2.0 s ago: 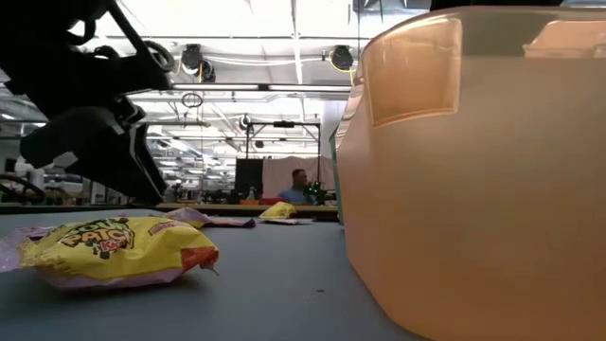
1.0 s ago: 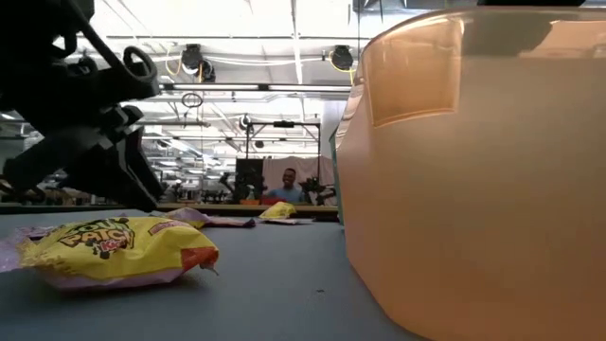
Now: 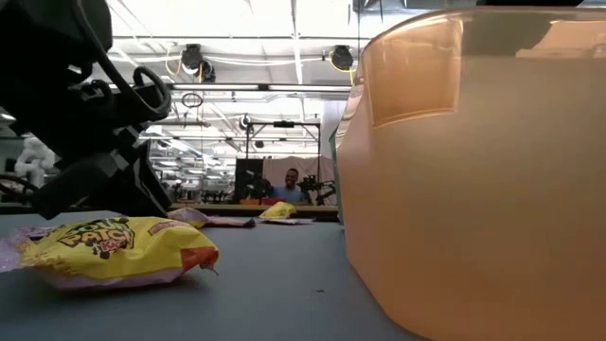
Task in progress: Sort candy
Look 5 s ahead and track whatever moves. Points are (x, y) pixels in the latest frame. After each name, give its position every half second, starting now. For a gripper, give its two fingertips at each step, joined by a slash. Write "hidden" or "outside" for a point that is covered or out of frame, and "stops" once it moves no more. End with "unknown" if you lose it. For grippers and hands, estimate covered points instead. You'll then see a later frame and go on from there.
yellow candy packet: (182, 219) (186, 218) (199, 176) (212, 133) (200, 100) (221, 113) (228, 105) (277, 91) (315, 81) hidden hidden
robot's left gripper: (168, 206)/(164, 221) (165, 220)/(165, 220) (209, 120)/(209, 120) (213, 64)/(213, 64) (209, 68)/(209, 68) (208, 70)/(208, 70) (211, 62)/(211, 62) (222, 48)/(220, 47) (202, 41)/(191, 26) (150, 60)/(133, 40) (71, 75)/(31, 48)
robot's right gripper: (443, 94)/(438, 100) (442, 87)/(436, 94) (391, 8)/(384, 24) (279, 44)/(285, 52) (219, 101)/(239, 98) (217, 108)/(234, 101) (220, 107)/(229, 104) (234, 105)/(236, 103) (333, 79)/(333, 78) (390, 74)/(388, 73) (427, 155)/(425, 152)

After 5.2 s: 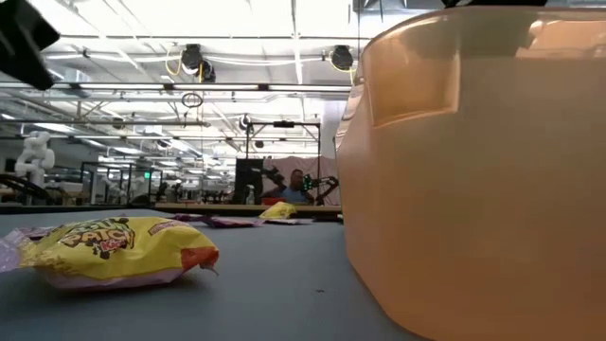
yellow candy packet: hidden hidden hidden hidden hidden (2, 80) hidden (172, 1) (189, 4) (227, 7) (264, 11)
robot's left gripper: (43, 85)/outside outside outside outside outside outside outside outside outside outside outside
robot's right gripper: (425, 161)/(423, 158) (431, 163)/(425, 154) (444, 95)/(436, 91) (459, 68)/(448, 68) (444, 56)/(433, 57) outside outside outside outside (207, 18)/(214, 14) (252, 5)/(254, 2)

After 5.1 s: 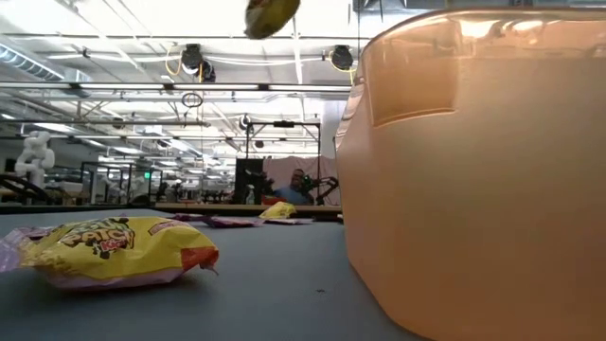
yellow candy packet: (272, 11) (312, 5) hidden hidden hidden hidden hidden hidden hidden hidden hidden
robot's left gripper: outside (174, 80)/(133, 57) (172, 142)/(123, 128) (150, 156)/(67, 130) (155, 185)/(77, 175) (146, 253)/(66, 270) (178, 181)/(167, 182) outside outside outside outside
robot's right gripper: (266, 0)/outside (359, 26)/(358, 26) (430, 146)/(430, 145) (434, 180)/(434, 179) (432, 178)/(431, 172) (415, 106)/(414, 104) (431, 84)/(427, 85) (420, 69)/(418, 71) (415, 63)/(413, 65) (414, 62)/(413, 65) (406, 55)/(407, 59)

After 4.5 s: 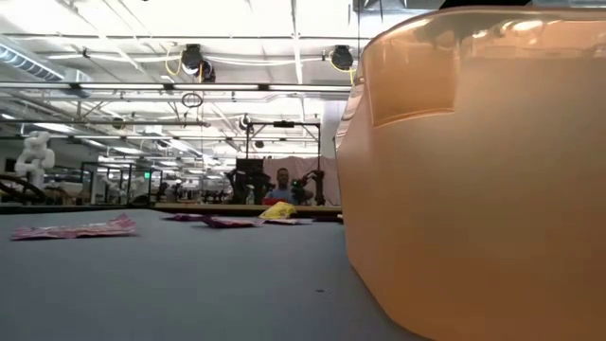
robot's left gripper: outside outside outside outside outside outside outside outside (287, 55)/(296, 60) (282, 113)/(292, 115) (266, 173)/(279, 172)
robot's right gripper: (414, 62)/(413, 65) (406, 55)/(407, 59) (405, 44)/(407, 50) outside outside outside outside (347, 36)/(349, 35) (433, 127)/(434, 125) (460, 141)/(460, 138) (457, 142)/(454, 134)

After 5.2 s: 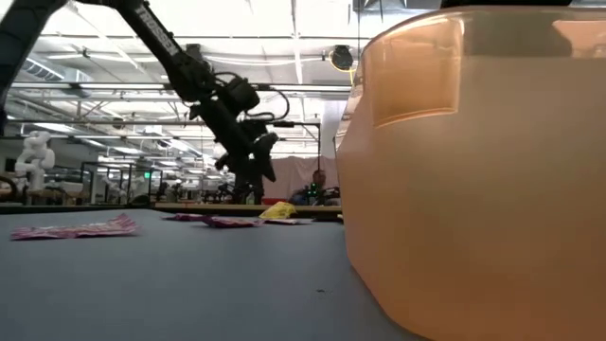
yellow candy packet: (278, 211) (278, 211) (278, 211) (284, 211) (288, 211) (288, 211) (288, 211) (288, 211) (290, 211) (289, 211) (293, 180)
robot's left gripper: (260, 183)/(273, 179) (261, 202)/(277, 198) (262, 205)/(274, 202) (268, 211)/(276, 208) (273, 210)/(273, 210) (269, 198)/(272, 197) (270, 195)/(284, 193) (271, 201)/(281, 201) (273, 211)/(280, 212) (280, 212)/(280, 212) (277, 193)/(277, 193)
robot's right gripper: (451, 124)/(449, 117) (442, 110)/(441, 106) (438, 107)/(438, 103) (435, 105)/(436, 101) (434, 104)/(435, 101) (437, 95)/(437, 93) (433, 91)/(433, 91) (434, 92)/(434, 91) (434, 92)/(434, 91) (435, 92)/(435, 91) (439, 86)/(439, 86)

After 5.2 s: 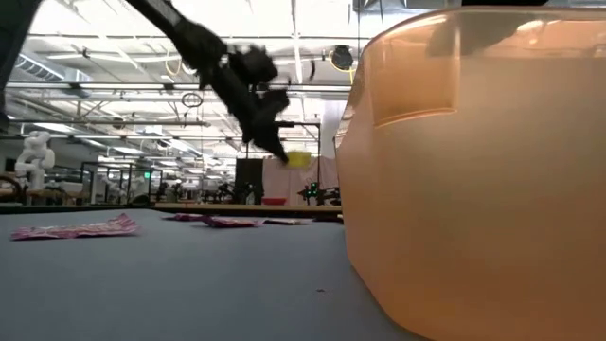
yellow candy packet: (295, 160) (323, 65) (318, 24) (303, 2) (297, 0) (302, 0) (320, 1) hidden hidden hidden hidden
robot's left gripper: (286, 159)/(286, 159) (309, 72)/(309, 72) (312, 32)/(312, 32) outside outside outside (270, 26)/(272, 17) (254, 47)/(255, 39) (251, 42)/(250, 31) (251, 41)/(250, 28) (232, 80)/(232, 69)
robot's right gripper: (423, 79)/(426, 78) (381, 97)/(391, 92) (357, 64)/(374, 68) outside/(334, 2) outside outside outside outside outside outside outside

